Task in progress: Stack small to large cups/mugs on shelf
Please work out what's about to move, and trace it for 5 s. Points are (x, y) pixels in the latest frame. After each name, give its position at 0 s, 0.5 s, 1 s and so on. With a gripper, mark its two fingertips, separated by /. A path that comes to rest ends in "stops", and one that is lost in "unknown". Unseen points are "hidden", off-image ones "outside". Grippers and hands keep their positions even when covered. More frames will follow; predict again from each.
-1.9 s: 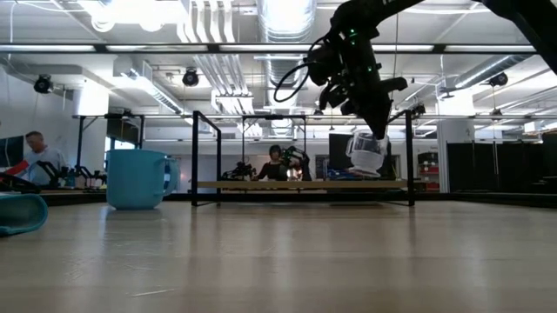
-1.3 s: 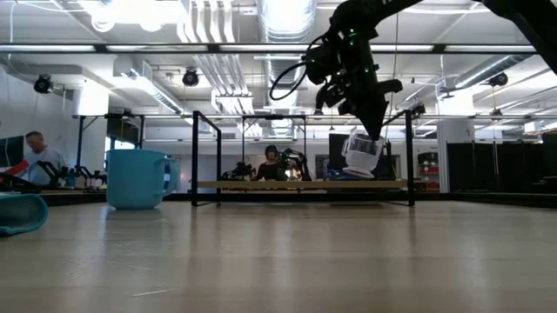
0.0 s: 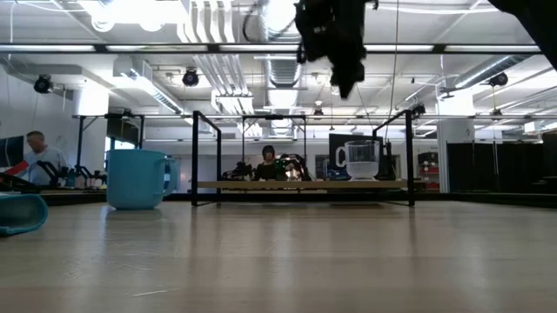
robot's left gripper: outside outside outside outside outside outside (142, 24)/(142, 23) (134, 77)/(134, 77) (147, 72)/(146, 72) (131, 116)/(131, 115) (134, 150)/(132, 151)
robot's right gripper: (344, 98)/(344, 100) (286, 13)/(286, 17) outside outside outside outside outside outside outside stops

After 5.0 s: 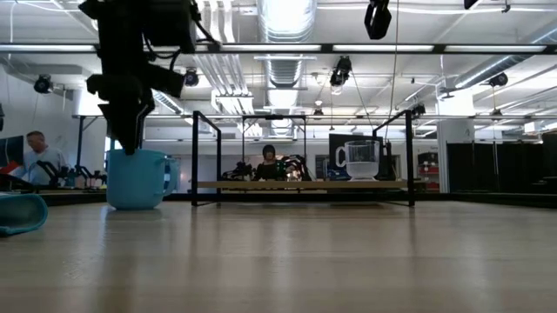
blue mug: (139, 179) (145, 169) (187, 121) (261, 91) (282, 137) (294, 143) (295, 150) (296, 155) stops
robot's left gripper: (134, 150)/(132, 151) (133, 160)/(132, 160) (181, 78)/(181, 78) (259, 71)/(259, 71) (279, 118)/(279, 118) (291, 125)/(291, 125) (292, 131)/(292, 131) (293, 135)/(293, 135) (296, 135)/(297, 133) (292, 82)/(293, 78) outside

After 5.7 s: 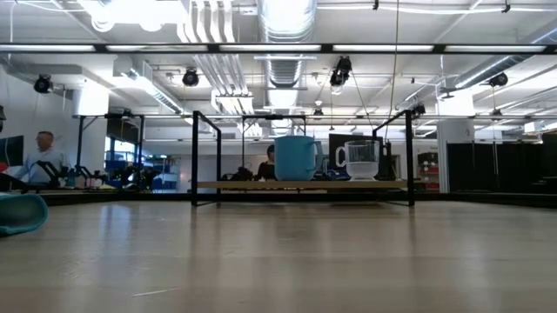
robot's left gripper: outside outside outside outside (187, 13)/(186, 8) (185, 19)/(184, 14) (183, 15)/(182, 10) stops

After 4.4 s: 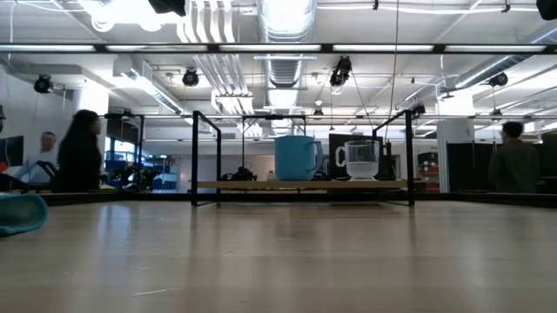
green textured tumbler: hidden hidden (535, 83) (383, 71) (259, 66) (251, 88) (252, 107) (258, 115) (254, 112) (250, 112) (245, 113)
robot's left gripper: (183, 15)/(182, 10) (183, 15)/(182, 10) (183, 15)/(182, 9) (184, 15)/(182, 10) (183, 16)/(182, 11) (189, 25)/(188, 21) (217, 48)/(219, 46) (228, 85)/(231, 84) (226, 109)/(229, 108) (227, 120)/(230, 119) (224, 122)/(228, 121)
robot's right gripper: outside outside (552, 1)/(552, 1) (307, 22)/(307, 22) (284, 49)/(284, 49) (278, 88)/(278, 88) (276, 101)/(276, 101) (278, 99)/(278, 99) (273, 98)/(273, 98) (269, 96)/(269, 96) (263, 95)/(263, 95)

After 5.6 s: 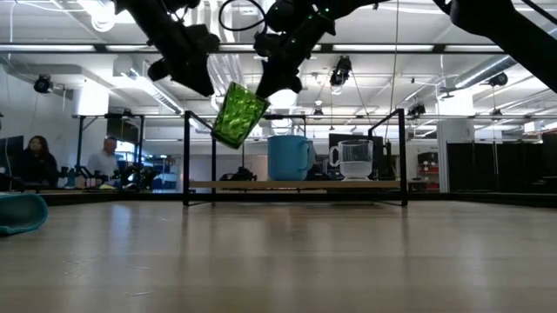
green textured tumbler: (239, 115) (241, 135) (255, 145) (254, 146) (253, 146) (253, 147) (254, 149) (252, 151) stops
robot's left gripper: (209, 92)/(213, 90) (207, 57)/(210, 55) (209, 65)/(213, 63) (218, 84)/(221, 82) (223, 70)/(226, 67) (223, 69)/(226, 66) (223, 69)/(225, 66) (224, 68)/(227, 65) (223, 68)/(226, 66) (224, 66)/(227, 63) (227, 55)/(228, 54)
robot's right gripper: (256, 97)/(256, 97) (257, 115)/(257, 115) (267, 123)/(267, 123) (262, 121)/(262, 121) (264, 123)/(264, 123) (265, 124)/(265, 124) (265, 124)/(265, 124) (260, 121)/(263, 123) (249, 112)/(252, 115) (245, 112)/(248, 113) (242, 87)/(242, 87)

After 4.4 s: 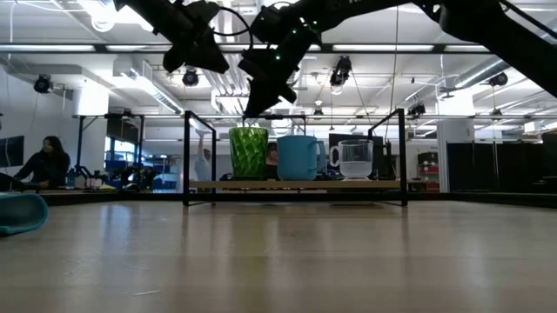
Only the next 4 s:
robot's left gripper: (224, 67)/(227, 64) (227, 59)/(228, 58) outside outside outside outside outside (135, 23)/(135, 22) (150, 69)/(150, 69)
robot's right gripper: (246, 113)/(249, 114) (241, 99)/(241, 99) (282, 18)/(282, 18) outside outside outside (404, 34)/(404, 34) (431, 41)/(431, 41) (438, 66)/(438, 66)

